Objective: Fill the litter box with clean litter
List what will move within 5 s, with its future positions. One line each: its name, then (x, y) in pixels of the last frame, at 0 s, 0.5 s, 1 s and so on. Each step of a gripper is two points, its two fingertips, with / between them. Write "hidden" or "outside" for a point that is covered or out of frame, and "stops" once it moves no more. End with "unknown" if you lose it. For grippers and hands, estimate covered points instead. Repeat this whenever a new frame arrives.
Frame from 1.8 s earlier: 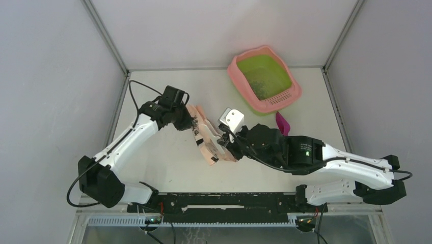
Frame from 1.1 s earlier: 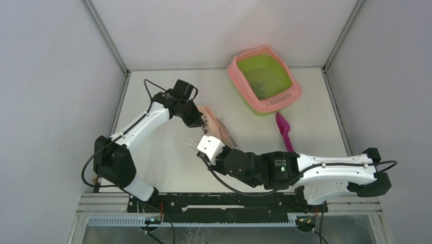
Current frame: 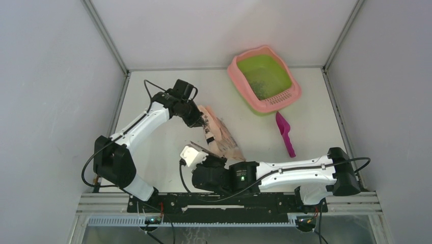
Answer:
peach litter bag: (220, 135) (220, 132) (219, 129) (217, 125) (217, 124) (216, 123) (217, 124) stops
robot's right gripper: (207, 155)/(207, 155) (214, 148)/(214, 148) (223, 142)/(223, 142) (229, 136)/(229, 136) (229, 137)/(229, 137) (228, 137)/(228, 137) (225, 137)/(230, 130) (247, 116)/(256, 112) (251, 130)/(259, 127) (227, 139)/(234, 130) (225, 129)/(231, 120)

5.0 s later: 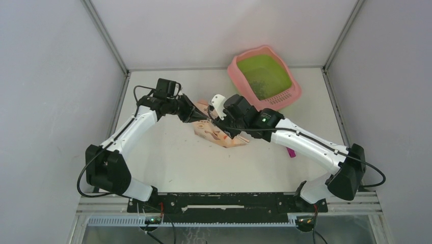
robot's left gripper: (205, 118)/(206, 117) (205, 117)/(205, 116) (204, 116)/(205, 115) (195, 126)/(206, 112) (197, 128)/(209, 116) (202, 128)/(207, 122) (199, 133)/(208, 124) (205, 128)/(205, 128) stops
robot's right gripper: (225, 129)/(231, 120) (220, 128)/(223, 123) (221, 126)/(221, 126) (221, 126)/(221, 126) (217, 133)/(217, 133) (217, 132)/(217, 132) (217, 133)/(217, 133) (217, 136)/(218, 133) (229, 136)/(232, 130) (229, 145)/(232, 139) (230, 141)/(230, 141)

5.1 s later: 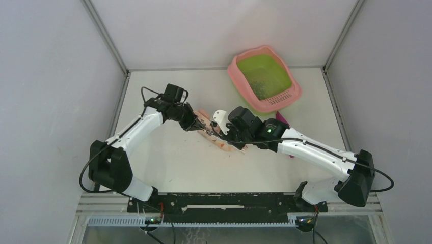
peach litter bag: (220, 131) (220, 131) (219, 131) (217, 128) (214, 118) (211, 97) (213, 107) (199, 86) (199, 94) (195, 103) (195, 101)
robot's left gripper: (204, 128)/(204, 128) (205, 128)/(205, 128) (204, 126)/(204, 126) (204, 124)/(204, 124) (199, 116)/(199, 116) (202, 91)/(202, 91) (202, 103)/(202, 103) (190, 79)/(191, 78) (186, 94)/(189, 88) (173, 107)/(176, 99) (174, 99)/(176, 95)
robot's right gripper: (230, 140)/(230, 140) (229, 139)/(229, 139) (227, 140)/(227, 140) (225, 146)/(234, 129) (237, 126)/(252, 112) (255, 117)/(274, 111) (259, 119)/(277, 116) (263, 119)/(279, 117) (259, 120)/(274, 118) (265, 122)/(282, 122) (277, 126)/(294, 128)

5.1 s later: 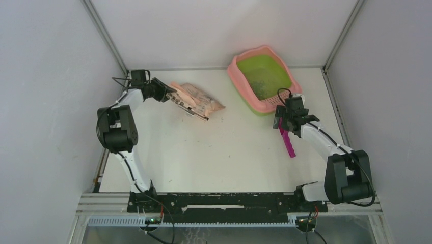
magenta scoop: (285, 133) (276, 134) (269, 136) (268, 137) (268, 137) (272, 134) (269, 132) (264, 133) (259, 136) stops
robot's left gripper: (174, 95)/(176, 91) (168, 96)/(175, 82) (160, 94)/(167, 79) (160, 101)/(167, 86) (160, 103)/(167, 89) (163, 106)/(170, 92) stops
robot's right gripper: (279, 125)/(295, 127) (282, 126)/(291, 128) (270, 129)/(272, 129) (249, 121)/(250, 121) (256, 125)/(270, 124) (272, 133)/(284, 135) (270, 134)/(277, 134) (261, 138)/(261, 138) (250, 145)/(250, 145) (235, 147)/(242, 143) (253, 142)/(264, 143)

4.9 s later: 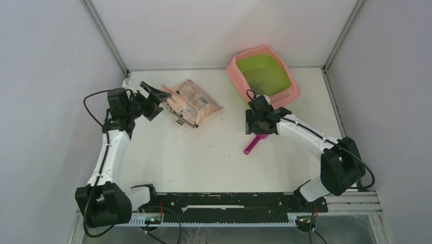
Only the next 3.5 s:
magenta scoop: (260, 136) (253, 136) (252, 134) (251, 134) (239, 121) (232, 99) (235, 94) (235, 94)
robot's left gripper: (163, 107)/(171, 94) (164, 107)/(171, 95) (165, 110)/(173, 98) (165, 111)/(173, 98) (166, 111)/(173, 98) (166, 111)/(174, 99) (160, 111)/(169, 100) (149, 131)/(164, 124)
robot's right gripper: (248, 133)/(260, 132) (253, 147)/(265, 148) (250, 140)/(262, 141) (249, 143)/(255, 143) (241, 137)/(243, 136) (232, 104)/(242, 101) (226, 106)/(243, 100) (259, 135)/(277, 133)

